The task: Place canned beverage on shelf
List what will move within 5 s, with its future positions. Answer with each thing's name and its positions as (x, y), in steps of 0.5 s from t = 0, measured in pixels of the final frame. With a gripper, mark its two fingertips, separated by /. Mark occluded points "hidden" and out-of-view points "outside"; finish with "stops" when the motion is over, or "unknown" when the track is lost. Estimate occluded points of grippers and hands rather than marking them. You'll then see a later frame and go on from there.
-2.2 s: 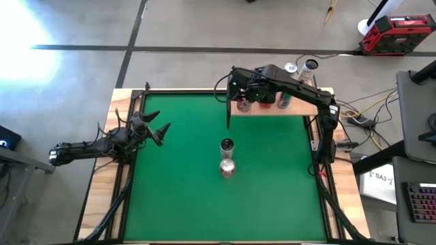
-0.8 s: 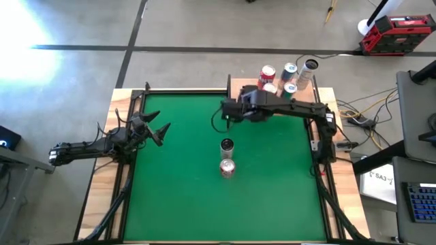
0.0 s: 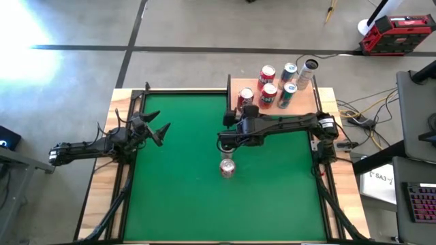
red Coca-Cola can: (245, 100) (245, 100) (245, 100) (245, 99) (245, 94) (244, 85) (244, 82) stops
robot's right gripper: (237, 108)/(254, 110) (236, 105)/(255, 107) (235, 101)/(252, 103) (239, 98)/(252, 101) (240, 91)/(254, 94) (239, 84)/(252, 88) (237, 82)/(250, 85) (239, 79)/(252, 83) (239, 77)/(252, 82) (239, 78)/(252, 82) (235, 83)/(251, 86)

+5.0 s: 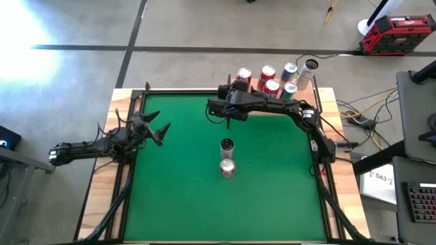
robot's right gripper: (235, 83)/(251, 86) (236, 94)/(253, 97) (246, 109)/(264, 108) (270, 99)/(287, 97) (266, 89)/(284, 87) (264, 86)/(282, 84) (265, 88)/(282, 86) (268, 90)/(286, 88) (271, 85)/(289, 84) (261, 87)/(279, 84) (263, 84)/(281, 82)

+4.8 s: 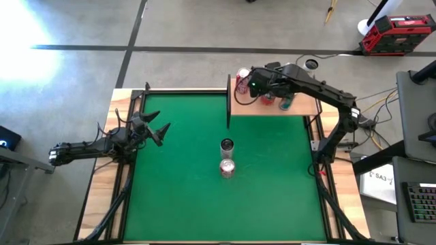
robot's right gripper: (262, 86)/(280, 83) (263, 84)/(280, 82) (263, 85)/(280, 83) (263, 86)/(280, 85) (262, 88)/(279, 87) (263, 90)/(277, 89) (261, 95)/(275, 93) (262, 93)/(278, 92) (261, 95)/(280, 92) (245, 138)/(261, 130) (227, 163)/(243, 153)

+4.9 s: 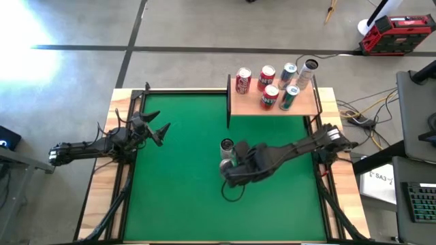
red Coca-Cola can: (227, 168) (227, 168) (227, 168) (228, 168) (228, 168) (243, 159) (250, 127) (247, 103) (244, 99) stops
robot's right gripper: (231, 161)/(247, 151) (217, 169)/(233, 159) (220, 169)/(236, 161) (218, 171)/(234, 164) (220, 169)/(232, 165) (233, 161)/(247, 157) (241, 128)/(256, 126) (237, 102)/(251, 101) (234, 95)/(248, 94) stops

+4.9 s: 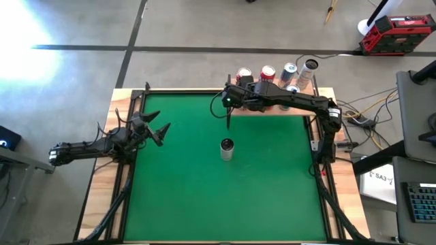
robot's right gripper: (235, 94)/(250, 92) (236, 93)/(250, 92) (235, 94)/(250, 93) (234, 93)/(251, 92) (235, 95)/(253, 94) (236, 126)/(254, 123) (227, 153)/(244, 146) (222, 162)/(240, 160) (222, 165)/(238, 163) (221, 153)/(237, 154) (222, 148)/(235, 149)

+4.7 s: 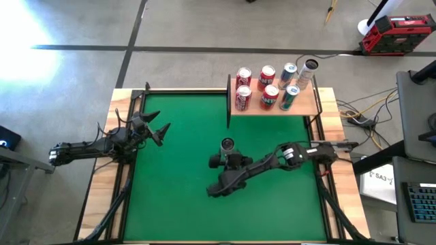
silver can with black top: (227, 149) (235, 147) (244, 145) (275, 130) (292, 121) (296, 124) (284, 144) (272, 151) (269, 160) (265, 168) (263, 171)
robot's right gripper: (221, 148)/(237, 150) (225, 148)/(235, 149) (236, 148)/(247, 150) (266, 137)/(278, 139) (284, 129)/(296, 130) (288, 132)/(301, 133) (274, 146)/(286, 147) (265, 151)/(277, 151) (261, 162)/(274, 162) (259, 177)/(272, 177) (256, 184)/(268, 185)

